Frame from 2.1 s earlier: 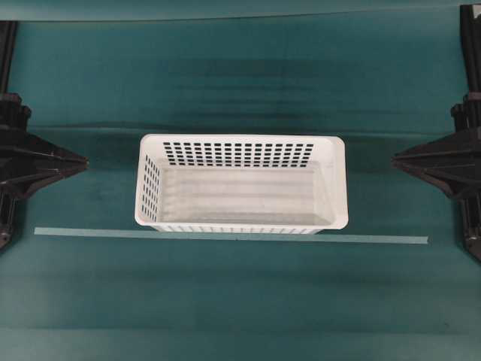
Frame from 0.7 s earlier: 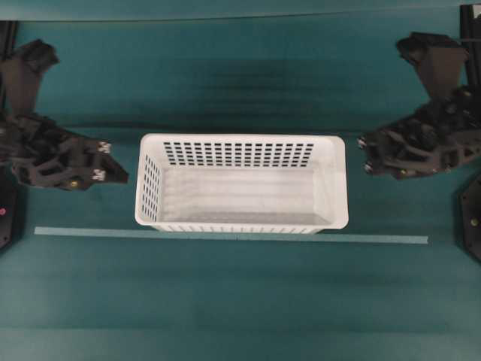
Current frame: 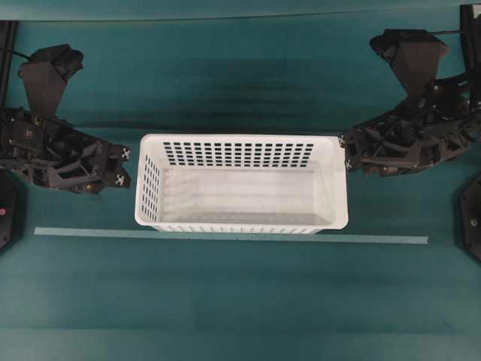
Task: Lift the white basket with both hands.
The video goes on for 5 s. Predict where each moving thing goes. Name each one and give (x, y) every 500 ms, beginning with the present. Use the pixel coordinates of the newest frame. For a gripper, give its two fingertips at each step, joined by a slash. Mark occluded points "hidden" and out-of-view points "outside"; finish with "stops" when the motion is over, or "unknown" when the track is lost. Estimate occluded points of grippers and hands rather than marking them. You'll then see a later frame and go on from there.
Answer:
white plastic basket: (241, 183) (241, 183) (241, 183) (241, 183) (241, 183) (241, 183) (241, 183) (241, 183) (241, 180) (242, 160) (243, 132)
robot's left gripper: (137, 181)/(137, 181) (124, 181)/(150, 182) (118, 182)/(161, 180) (136, 191)/(180, 191) (143, 194)/(187, 193) (147, 194)/(186, 193) (165, 195)/(169, 195) (164, 195)/(169, 195) (166, 193)/(170, 193) (152, 168)/(157, 168) (147, 147)/(152, 146)
robot's right gripper: (358, 168)/(362, 168) (327, 172)/(370, 169) (319, 178)/(367, 178) (298, 184)/(344, 184) (299, 192)/(344, 193) (300, 192)/(341, 193) (314, 192)/(323, 192) (312, 191)/(321, 191) (313, 192)/(323, 193) (321, 172)/(331, 173) (337, 155)/(348, 157)

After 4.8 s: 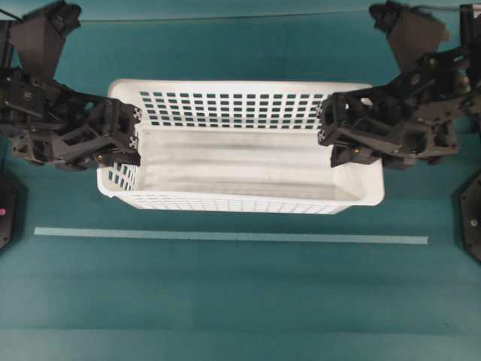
white plastic basket: (240, 145) (247, 112) (250, 98) (253, 83) (256, 69) (256, 102) (244, 142) (241, 156) (239, 174) (240, 181) (240, 184)
robot's left gripper: (147, 155)/(152, 154) (132, 116)/(137, 115) (122, 80)/(128, 79) (119, 80)/(125, 78) (117, 80)/(122, 79) (130, 114)/(136, 114) (139, 148)/(145, 148) (147, 162)/(152, 163) (150, 177)/(155, 178) (159, 183)/(162, 183) (161, 189)/(162, 189)
robot's right gripper: (323, 162)/(334, 164) (352, 137)/(364, 139) (366, 110)/(379, 111) (385, 98)/(399, 99) (379, 101)/(393, 102) (364, 127)/(378, 126) (337, 168)/(348, 168) (322, 177)/(332, 177) (315, 192)/(325, 192) (314, 199)/(323, 199) (313, 205)/(322, 205)

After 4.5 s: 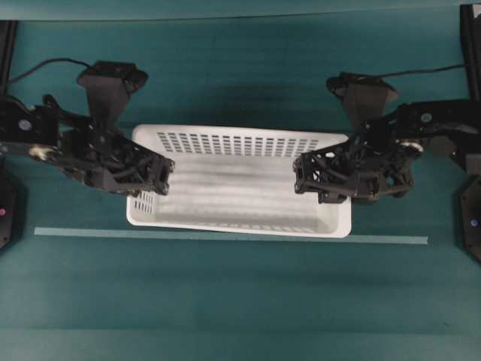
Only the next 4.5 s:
robot's left gripper: (159, 183)/(162, 183) (161, 189)/(163, 189) (161, 195)/(163, 196) (163, 194)/(164, 194) (164, 192)/(165, 192) (162, 191)/(172, 192) (142, 190)/(185, 195) (133, 189)/(177, 194) (119, 179)/(161, 185) (98, 158)/(128, 173)
robot's right gripper: (313, 199)/(323, 199) (313, 205)/(322, 205) (312, 204)/(321, 203) (311, 201)/(320, 201) (305, 201)/(325, 200) (288, 199)/(329, 197) (288, 196)/(331, 194) (292, 194)/(337, 192) (306, 181)/(353, 180) (313, 151)/(351, 146)

